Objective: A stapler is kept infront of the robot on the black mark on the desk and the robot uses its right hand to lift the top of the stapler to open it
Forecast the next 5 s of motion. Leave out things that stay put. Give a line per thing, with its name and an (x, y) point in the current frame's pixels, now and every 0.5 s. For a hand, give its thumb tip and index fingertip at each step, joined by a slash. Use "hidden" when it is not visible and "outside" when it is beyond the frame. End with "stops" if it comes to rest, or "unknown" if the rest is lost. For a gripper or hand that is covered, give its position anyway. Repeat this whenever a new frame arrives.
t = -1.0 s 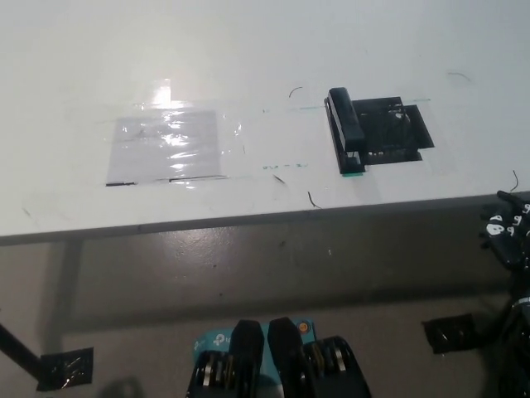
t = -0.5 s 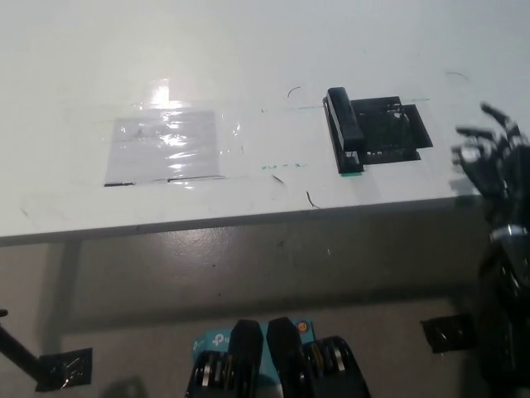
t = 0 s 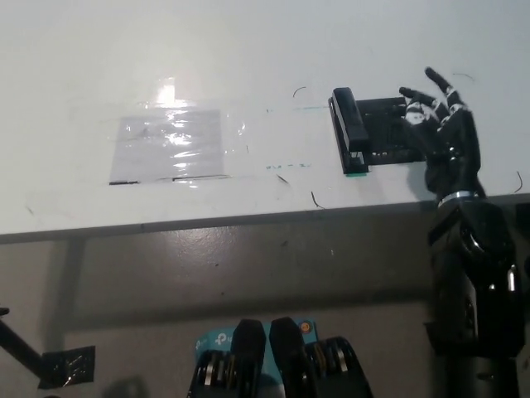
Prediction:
black stapler: (349, 131) (348, 131) (347, 131) (343, 131) (346, 130) (344, 125) (341, 105) (338, 95) (338, 92) (346, 115) (346, 128)
right robot hand: (408, 118)/(428, 70) (412, 158)/(377, 155) (388, 170)/(366, 170) (376, 168)/(352, 163) (373, 135)/(346, 133) (362, 97)/(343, 106) (351, 59)/(339, 71) (340, 27)/(320, 36) (340, 17)/(315, 23) (367, 68)/(353, 74) (399, 146)/(374, 151)
left robot hand: (0, 328)/(8, 311) (0, 325)/(9, 307) (0, 325)/(9, 307) (0, 320)/(9, 304) (0, 325)/(9, 309) (0, 334)/(9, 318) (0, 334)/(10, 320) (9, 331)/(3, 319) (11, 326)/(3, 312) (14, 327)/(3, 313) (15, 328)/(2, 314)

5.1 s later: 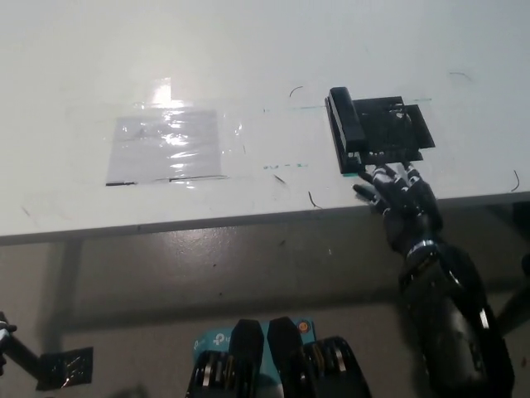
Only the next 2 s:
right robot hand: (405, 163)/(377, 167) (460, 143)/(437, 128) (528, 155)/(517, 125) (523, 212)/(521, 185) (513, 232)/(517, 206)
left robot hand: (15, 328)/(2, 314) (7, 331)/(4, 317) (0, 334)/(7, 318) stops

